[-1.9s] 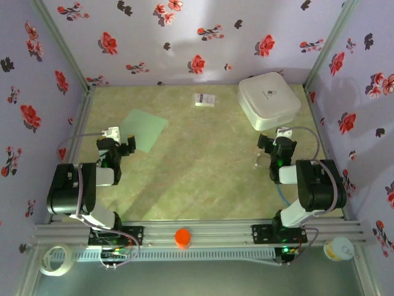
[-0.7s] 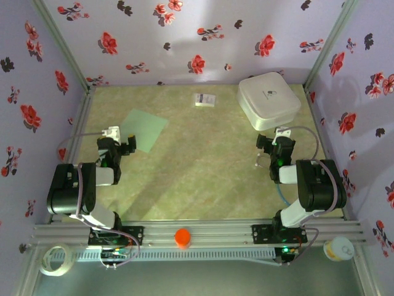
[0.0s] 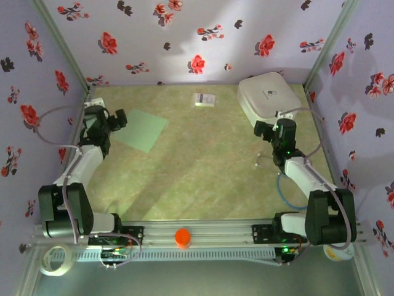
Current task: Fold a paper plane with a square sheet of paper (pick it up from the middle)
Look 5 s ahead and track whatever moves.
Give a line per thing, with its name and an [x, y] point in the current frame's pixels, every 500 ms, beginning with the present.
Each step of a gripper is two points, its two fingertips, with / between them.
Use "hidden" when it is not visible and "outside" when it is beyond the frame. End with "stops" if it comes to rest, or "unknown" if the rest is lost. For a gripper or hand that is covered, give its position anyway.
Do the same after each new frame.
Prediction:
light green paper sheet: [140, 129] [140, 129] [143, 134] [150, 143] [159, 150] [167, 157] [175, 163] [185, 168] stops
robot's left gripper: [96, 119]/[118, 113] [130, 122]/[146, 116] [141, 134]/[156, 126] [156, 152]/[171, 143] [174, 159]/[190, 150] [168, 152]/[186, 147] [174, 163]/[191, 156] [186, 159]/[205, 154] [175, 160]/[195, 162] [176, 164]/[195, 165] [175, 165]/[195, 167]
robot's right gripper: [262, 123]/[283, 127] [245, 125]/[260, 134] [238, 135]/[252, 145] [238, 142]/[251, 153] [235, 148]/[247, 159] [224, 154]/[237, 163] [227, 150]/[242, 159] [235, 145]/[252, 153] [230, 145]/[246, 153] [228, 147]/[243, 155] [228, 148]/[243, 156]

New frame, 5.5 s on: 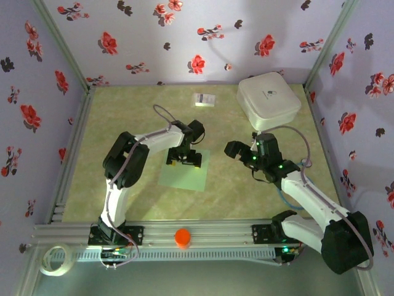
light green paper sheet: [185, 168] [185, 168] [185, 167] [190, 163] [209, 154] [208, 159] [206, 165] [203, 166] [200, 167] stops
robot's left gripper: [175, 165]/[195, 167] [176, 166]/[194, 167] [179, 165]/[192, 167] [186, 159]/[194, 159] [203, 153]/[210, 151] [205, 161]/[210, 157] [200, 165]/[207, 161] [195, 167]/[203, 163] [188, 166]/[198, 163] stops
robot's right gripper: [227, 148]/[243, 157] [227, 147]/[242, 156] [228, 147]/[243, 157] [231, 148]/[246, 159] [241, 145]/[255, 157] [233, 146]/[246, 157] [228, 151]/[240, 162] stops

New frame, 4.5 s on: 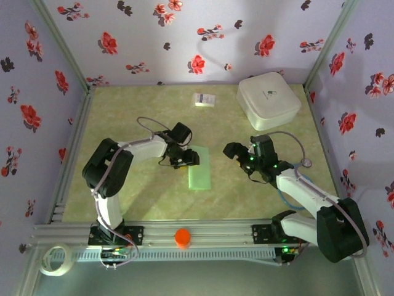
robot's right gripper: [225, 150]/[237, 161] [225, 151]/[237, 161] [225, 150]/[237, 161] [225, 150]/[237, 161] [225, 150]/[237, 161] [225, 150]/[237, 161] [225, 150]/[237, 161] [225, 150]/[237, 161] [224, 151]/[236, 161] [223, 152]/[235, 162] [216, 156]/[225, 164]

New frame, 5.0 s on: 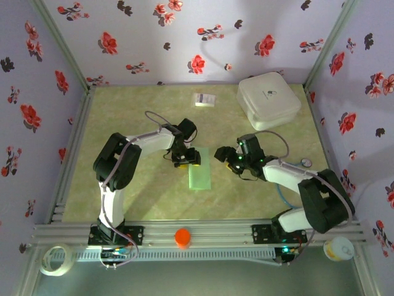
robot's left gripper: [185, 167]/[196, 166] [185, 167]/[196, 166] [185, 167]/[196, 166] [185, 167]/[196, 166] [185, 167]/[197, 166] [181, 154]/[193, 151] [200, 151]/[200, 151] [200, 155]/[200, 155] [196, 159]/[196, 159] [195, 155]/[195, 155] [194, 153]/[194, 153]
robot's right gripper: [216, 156]/[225, 164] [210, 159]/[212, 161] [204, 160]/[205, 160] [202, 163]/[203, 163] [204, 165]/[204, 166] [207, 162]/[207, 162] stops

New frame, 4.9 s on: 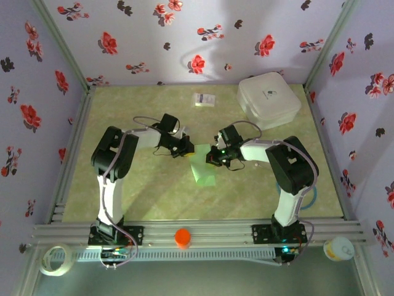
robot's left gripper: [195, 153]/[195, 153] [194, 150]/[194, 150] [193, 149]/[193, 149] [188, 142]/[188, 142] [195, 151]/[195, 151] [197, 161]/[197, 161] [194, 165]/[194, 165] [197, 163]/[197, 163] [195, 172]/[195, 172] [195, 168]/[195, 168] [196, 176]/[196, 176]

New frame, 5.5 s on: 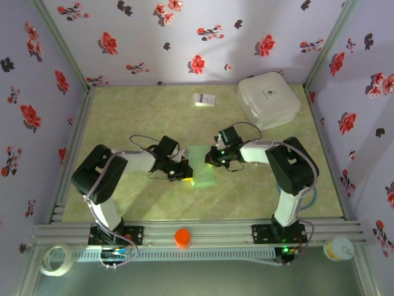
robot's left gripper: [194, 178]/[194, 178] [198, 177]/[198, 177] [195, 183]/[195, 183] [193, 189]/[193, 189] [196, 162]/[196, 162] [193, 168]/[194, 168] [192, 160]/[193, 160] [196, 147]/[197, 147] [195, 151]/[197, 150] stops
robot's right gripper: [206, 163]/[206, 163] [206, 163]/[206, 163] [206, 163]/[206, 163] [206, 163]/[206, 163] [206, 163]/[206, 163] [206, 163]/[206, 163] [206, 162]/[206, 163] [206, 158]/[210, 160] [209, 171]/[215, 174] [209, 180]/[216, 184] [210, 181]/[216, 185]

